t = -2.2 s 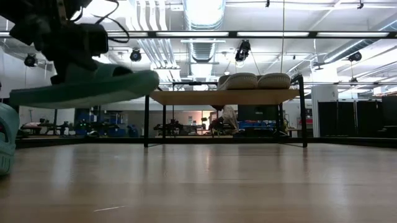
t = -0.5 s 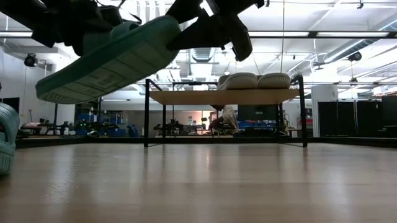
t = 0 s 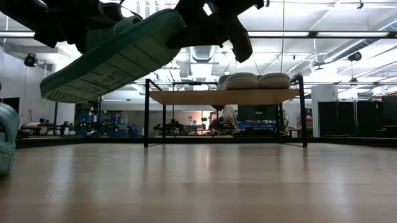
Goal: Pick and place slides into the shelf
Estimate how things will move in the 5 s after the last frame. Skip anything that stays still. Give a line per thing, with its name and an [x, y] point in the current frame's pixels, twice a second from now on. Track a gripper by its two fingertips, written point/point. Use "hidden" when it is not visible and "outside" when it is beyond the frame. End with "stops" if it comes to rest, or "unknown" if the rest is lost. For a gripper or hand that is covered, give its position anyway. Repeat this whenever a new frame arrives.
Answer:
green slide sandal: [112, 56] [114, 55] [124, 55] [145, 61] [171, 55] [186, 31] [196, 19] [199, 35] [200, 51] [199, 54] [196, 66]
robot's left gripper: [115, 22]/[115, 22] [117, 22]/[116, 19] [124, 31]/[111, 8] [121, 35]/[106, 7] [136, 28]/[129, 10] [129, 26]/[128, 13] [127, 23]/[127, 13] [125, 22]/[125, 11] [125, 23]/[125, 13] stops
robot's right gripper: [168, 45]/[163, 32] [166, 40]/[166, 38] [170, 41]/[169, 39] [188, 48]/[187, 46] [209, 45]/[209, 43] [213, 11]/[213, 9] outside [202, 28]/[203, 27] [201, 39]/[202, 38] [202, 41]/[203, 40] [197, 58]/[198, 57]

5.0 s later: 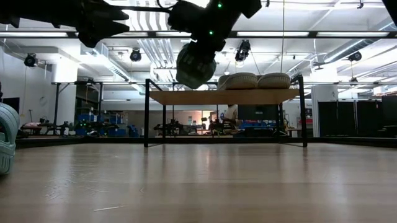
green slide sandal: [196, 66] [200, 71] [203, 75] [203, 77] [202, 78] stops
robot's right gripper: [197, 58]/[198, 57] [203, 64]/[204, 63] [204, 70]/[205, 68] [205, 72]/[205, 70] [198, 73]/[199, 69] [201, 81]/[203, 75] [200, 85]/[203, 78] [202, 77]/[205, 70] [202, 75]/[205, 67] [203, 68]/[205, 60] [203, 62]/[206, 54]

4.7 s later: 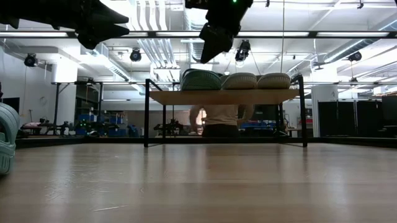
robot's right gripper: [203, 62]/[206, 55] [204, 59]/[207, 52] [206, 47]/[207, 41] [201, 59]/[200, 53] [199, 72]/[198, 65] [202, 75]/[201, 70] [204, 69]/[204, 68] [205, 61]/[205, 61] [208, 65]/[208, 65] [207, 73]/[207, 73] [206, 72]/[207, 69]

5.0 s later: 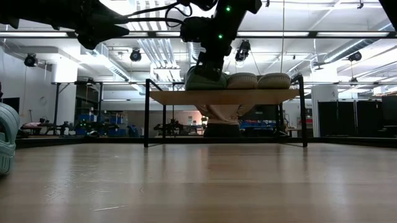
robot's left gripper: [125, 28]/[125, 19] [125, 29]/[125, 19] [125, 29]/[125, 19] [125, 29]/[125, 19] [125, 29]/[125, 19] [125, 29]/[125, 20] [125, 21]/[125, 12] [126, 17]/[126, 8] [132, 31]/[132, 23] stops
robot's right gripper: [206, 72]/[207, 69] [204, 67]/[206, 63] [203, 63]/[205, 59] [203, 65]/[205, 61] [184, 40]/[186, 39] [203, 31]/[202, 36] [214, 37]/[211, 42] [213, 56]/[209, 61] [208, 67]/[205, 72] [211, 67]/[208, 72] [211, 71]/[208, 75]

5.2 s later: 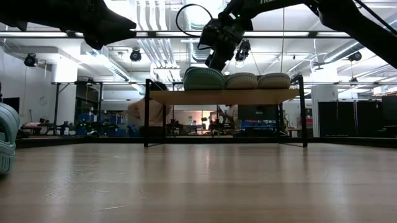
robot's left gripper: [132, 31]/[132, 24] [132, 33]/[133, 25] [132, 33]/[132, 26] [132, 34]/[132, 26] [132, 34]/[132, 26] [132, 34]/[132, 26] [132, 34]/[132, 26] [132, 34]/[132, 26] [119, 48]/[113, 33] [82, 49]/[77, 22] [39, 76]/[39, 48]
robot's right gripper: [211, 72]/[209, 75] [209, 73]/[209, 73] [209, 71]/[209, 71] [210, 67]/[210, 67] [214, 68]/[214, 68] [214, 67]/[214, 69] [209, 53]/[208, 58] outside outside/[224, 0] [227, 6]/[225, 9] outside

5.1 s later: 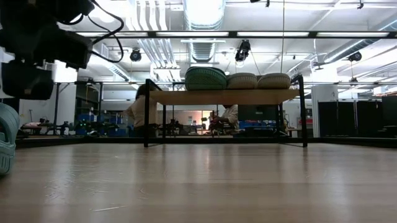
green slide sandal: [3, 139] [3, 139] [2, 122] [2, 105] [1, 88] [53, 26] [64, 24] [67, 23] [72, 23] [82, 23] [93, 19]
robot's left gripper: [25, 78]/[24, 48] outside outside outside outside outside outside outside outside outside outside

